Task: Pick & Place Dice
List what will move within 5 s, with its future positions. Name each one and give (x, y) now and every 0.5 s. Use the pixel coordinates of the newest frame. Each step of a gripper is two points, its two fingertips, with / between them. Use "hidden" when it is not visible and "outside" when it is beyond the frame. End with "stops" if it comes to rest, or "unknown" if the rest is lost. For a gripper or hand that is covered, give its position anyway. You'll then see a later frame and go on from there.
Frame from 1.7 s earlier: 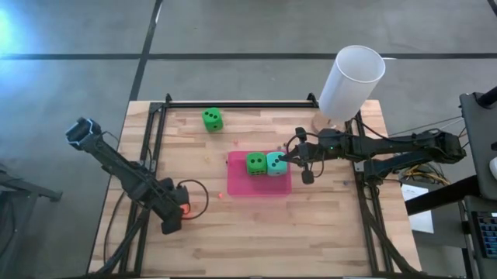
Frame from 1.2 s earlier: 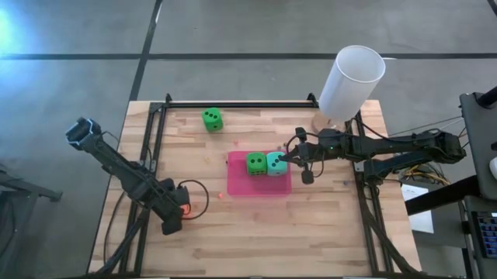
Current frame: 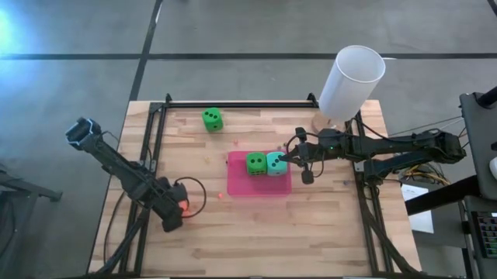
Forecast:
orange die: (179, 208) (179, 208) (179, 209) (180, 209) (180, 208) (180, 208) (181, 208) (181, 208) (181, 206) (184, 200) (209, 175)
robot's left gripper: (172, 199)/(179, 219) (172, 201)/(177, 221) (172, 196)/(176, 216) (174, 198)/(180, 217) (175, 198)/(181, 217) (175, 198)/(181, 218) (175, 199)/(180, 219) (175, 199)/(182, 218) (176, 199)/(183, 216) (178, 191)/(187, 208) (199, 167)/(206, 185)

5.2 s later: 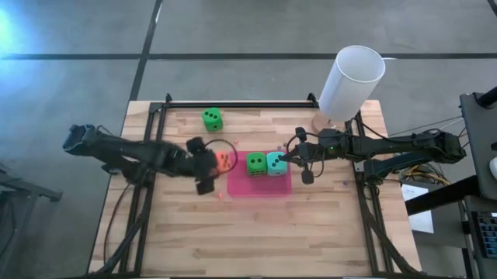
orange die: (221, 163) (236, 165) (237, 163) (235, 161) (235, 162) (235, 157) stops
robot's left gripper: (214, 155)/(218, 174) (231, 154)/(233, 174) (232, 152)/(234, 171) (230, 153)/(232, 172) (230, 153)/(232, 173) (230, 147)/(234, 167) (227, 148)/(228, 168) (229, 149)/(230, 170) stops
robot's right gripper: (280, 159)/(280, 159) (280, 159)/(280, 159) (280, 159)/(280, 159) (280, 159)/(280, 159) (280, 159)/(280, 159) (280, 159)/(280, 159) (280, 159)/(280, 159) (280, 159)/(280, 159) (280, 159)/(280, 159) (279, 159)/(279, 159) (265, 154)/(265, 154)

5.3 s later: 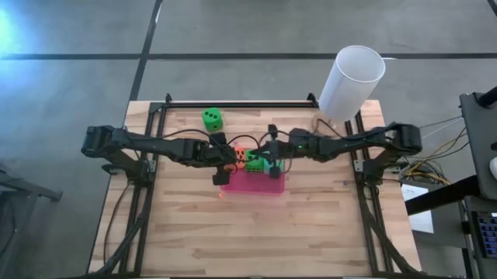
robot's right gripper: (250, 153)/(250, 153) (235, 160)/(235, 160) (230, 163)/(230, 163) (233, 159)/(233, 159) (231, 159)/(231, 159) (231, 159)/(231, 159) (229, 159)/(229, 159) (231, 159)/(231, 159) (234, 157)/(234, 157) (234, 153)/(234, 153) (237, 151)/(237, 151)

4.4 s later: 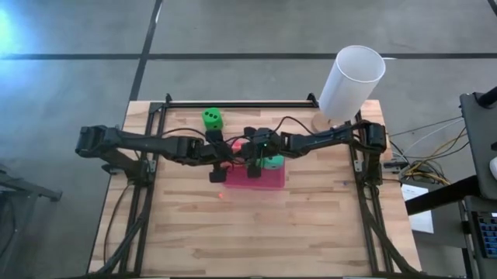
robot's left gripper: (228, 145)/(230, 165) (225, 141)/(227, 162) (224, 141)/(227, 162) (223, 142)/(226, 163) (223, 142)/(225, 163) (223, 142)/(225, 163) (223, 142)/(225, 162) (222, 141)/(225, 162) (213, 122)/(221, 139) (200, 107)/(211, 120) (206, 106)/(215, 119)
robot's right gripper: (234, 155)/(234, 155) (237, 151)/(237, 151) (240, 147)/(240, 147) (243, 148)/(243, 148) (246, 147)/(246, 147) (245, 146)/(245, 146) (248, 146)/(248, 146) (256, 147)/(256, 147) (272, 149)/(272, 149) stops

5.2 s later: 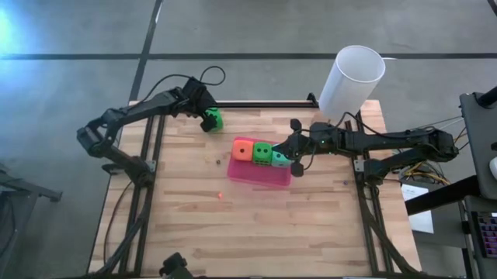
green die: (212, 119) (213, 120) (213, 121) (217, 133) stops
robot's left gripper: (207, 106)/(215, 119) (208, 111)/(216, 124) (208, 115)/(215, 128) (214, 127)/(218, 142) stops

